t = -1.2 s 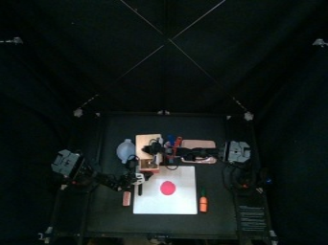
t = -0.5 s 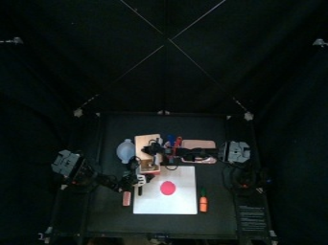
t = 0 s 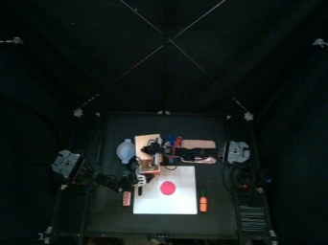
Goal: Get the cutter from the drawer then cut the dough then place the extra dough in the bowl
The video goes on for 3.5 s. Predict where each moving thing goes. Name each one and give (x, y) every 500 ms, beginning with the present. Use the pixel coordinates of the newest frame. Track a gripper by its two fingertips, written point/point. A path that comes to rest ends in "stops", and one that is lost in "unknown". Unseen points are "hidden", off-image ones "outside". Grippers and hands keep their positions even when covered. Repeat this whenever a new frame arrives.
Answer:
left gripper: (154, 175)/(154, 177) (156, 180)/(156, 182) (150, 171)/(150, 175) (144, 162)/(145, 169) (140, 155)/(142, 164) (137, 150)/(140, 158) (134, 148)/(138, 156) (131, 147)/(135, 155)
right gripper: (141, 149)/(141, 151) (141, 149)/(141, 151) (144, 155)/(144, 157) (147, 161)/(147, 163) (148, 163)/(148, 166) (147, 162)/(147, 167) (146, 162)/(146, 167) (145, 161)/(145, 167)

